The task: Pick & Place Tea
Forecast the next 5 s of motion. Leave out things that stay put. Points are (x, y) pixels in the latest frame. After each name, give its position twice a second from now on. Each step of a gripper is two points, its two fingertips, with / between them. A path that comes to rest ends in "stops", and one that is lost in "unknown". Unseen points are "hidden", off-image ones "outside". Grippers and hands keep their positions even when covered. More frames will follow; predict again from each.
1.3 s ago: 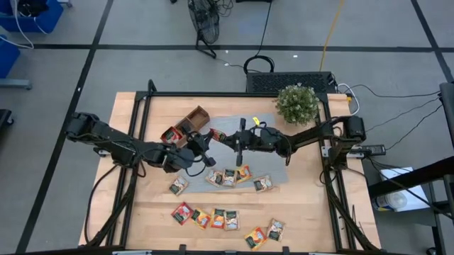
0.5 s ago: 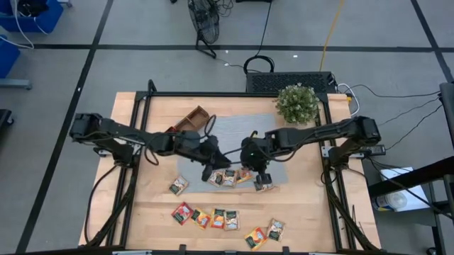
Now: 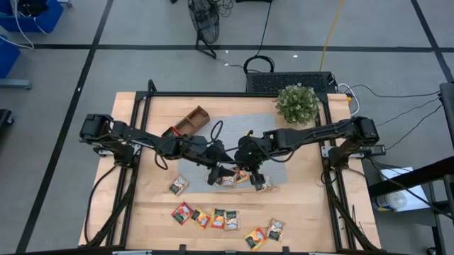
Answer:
red tea packet: (238, 173) (220, 159) (202, 146) (184, 132) (176, 132) (174, 133) stops
robot's left gripper: (236, 163)/(236, 174) (237, 164)/(236, 168) (221, 148)/(221, 148) (181, 132)/(181, 132) (175, 132)/(175, 132) (174, 136)/(174, 136) (176, 139)/(177, 140) (176, 136)/(181, 141) (176, 134)/(182, 140) (171, 130)/(176, 137) (171, 130)/(176, 137)
robot's right gripper: (239, 170)/(239, 170) (239, 170)/(239, 170) (242, 171)/(242, 170) (242, 169)/(242, 169) (242, 168)/(242, 168) (241, 168)/(240, 168) (241, 168)/(240, 168) (241, 168)/(240, 168) (239, 168)/(239, 168) (209, 140)/(209, 140) (182, 136)/(182, 136)

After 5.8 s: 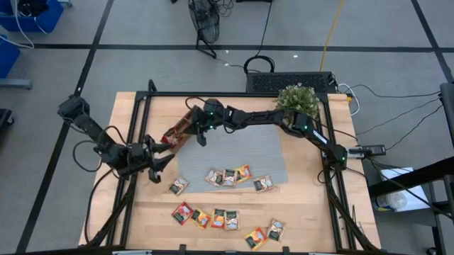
robot's left gripper: (173, 145)/(175, 155) (169, 135)/(174, 142) (164, 129)/(170, 134) (187, 166)/(186, 170) (183, 139)/(186, 142) (173, 135)/(182, 141) (171, 135)/(178, 140) (171, 134)/(172, 134) (171, 136)/(171, 136) (168, 141)/(168, 141) (168, 141)/(170, 142)
robot's right gripper: (182, 132)/(182, 132) (194, 153)/(194, 153) (239, 148)/(239, 148) (255, 151)/(255, 151) (257, 154)/(257, 154) stops

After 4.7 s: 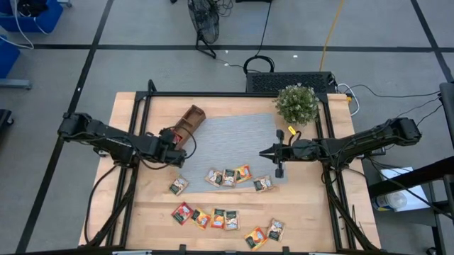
red tea packet: (182, 213) (182, 213) (182, 213) (183, 213) (184, 212) (185, 208) (185, 208) (186, 208) (188, 208) hidden (181, 149)
robot's left gripper: (169, 142)/(170, 142) (165, 139)/(168, 141) (174, 148)/(177, 150) (184, 217)/(187, 222) (180, 227)/(185, 233) (159, 217)/(164, 223) (169, 197)/(174, 204) (184, 201)/(188, 209) (183, 204)/(186, 210) (183, 197)/(183, 197) (179, 139)/(180, 139)

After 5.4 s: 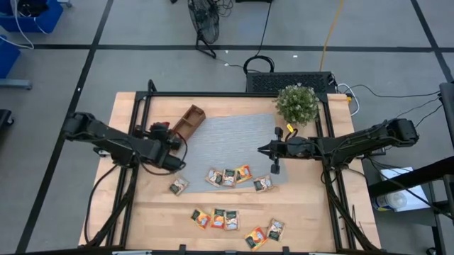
red tea packet: (166, 130) (175, 137) (175, 139) (174, 138) (173, 138) (172, 137) (170, 136) (169, 136) (168, 137) (167, 137) hidden
robot's left gripper: (161, 125)/(162, 125) (168, 129)/(168, 129) (170, 134)/(171, 134) (170, 135)/(174, 136) (170, 134)/(173, 135) (170, 129)/(174, 131) (193, 143)/(197, 145) (175, 137)/(178, 139) (173, 139)/(176, 141) (172, 140)/(175, 142) (170, 136)/(174, 138)

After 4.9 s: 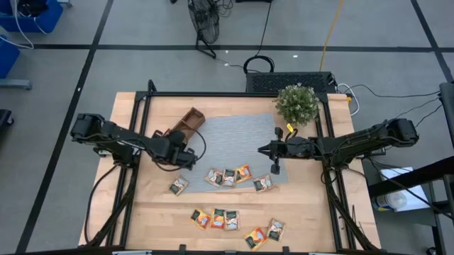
robot's left gripper: (175, 138)/(178, 140) (168, 137)/(171, 139) (167, 142)/(170, 144) (168, 142)/(171, 144) (169, 140)/(173, 142) (187, 144)/(190, 147) (193, 176)/(193, 181) (184, 157)/(184, 162) (180, 143)/(180, 148) stops
robot's right gripper: (256, 151)/(257, 150) (256, 151)/(257, 150) (256, 151)/(257, 150) (256, 151)/(257, 150) (257, 151)/(257, 150) (257, 151)/(257, 150) (257, 151)/(257, 150) (257, 151)/(257, 150) (257, 153)/(257, 152) (261, 203)/(258, 196) (264, 188)/(264, 175)

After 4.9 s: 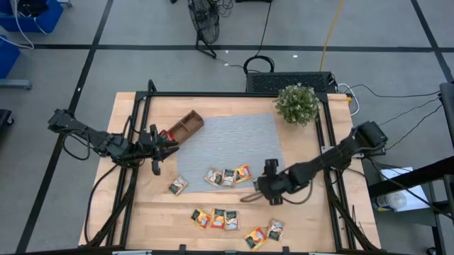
beige tea packet: (262, 183) (262, 185) (265, 188) (265, 191) (265, 195) (265, 198) stops
yellow tea packet: (255, 238) (255, 238) (255, 238) (255, 238) (255, 238) (255, 237) (252, 234) (250, 232) (248, 224) (246, 216) (245, 207)
robot's right gripper: (263, 190)/(262, 176) (266, 189)/(266, 177) (265, 189)/(265, 183) (270, 190)/(270, 179) (263, 195)/(261, 186) (265, 209)/(262, 200) (261, 243)/(256, 234) (255, 237)/(251, 229) (248, 209)/(245, 201) (249, 207)/(246, 198) (257, 200)/(256, 196)

